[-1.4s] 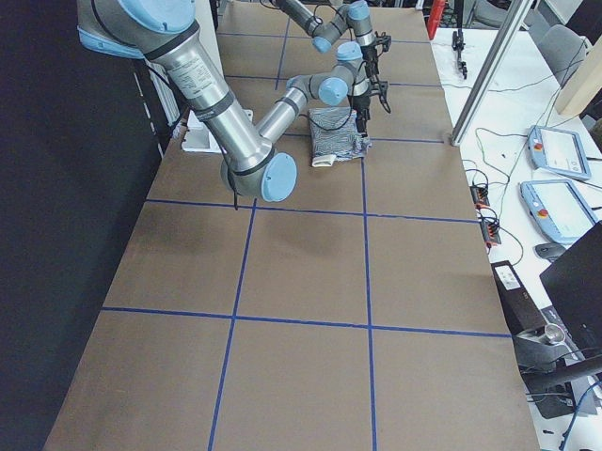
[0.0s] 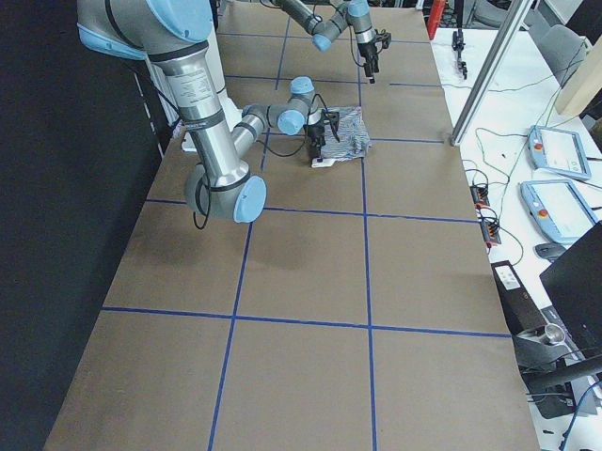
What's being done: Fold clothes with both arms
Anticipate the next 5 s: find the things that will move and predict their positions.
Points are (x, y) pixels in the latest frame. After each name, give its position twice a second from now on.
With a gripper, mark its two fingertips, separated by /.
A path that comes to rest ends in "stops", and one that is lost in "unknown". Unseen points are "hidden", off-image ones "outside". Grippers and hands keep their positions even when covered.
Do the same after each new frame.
robot's left gripper: (376, 75)/(372, 85) (376, 75)/(372, 84) (374, 71)/(369, 80) (364, 60)/(359, 69) (366, 36)/(358, 45) (367, 29)/(358, 39) (367, 15)/(361, 24) outside/(349, 8) outside outside outside
robot's right gripper: (324, 146)/(321, 161) (324, 144)/(321, 160) (334, 137)/(331, 153) (338, 143)/(338, 161) (336, 193)/(342, 215) (308, 263)/(314, 292) (292, 292)/(293, 325) stops

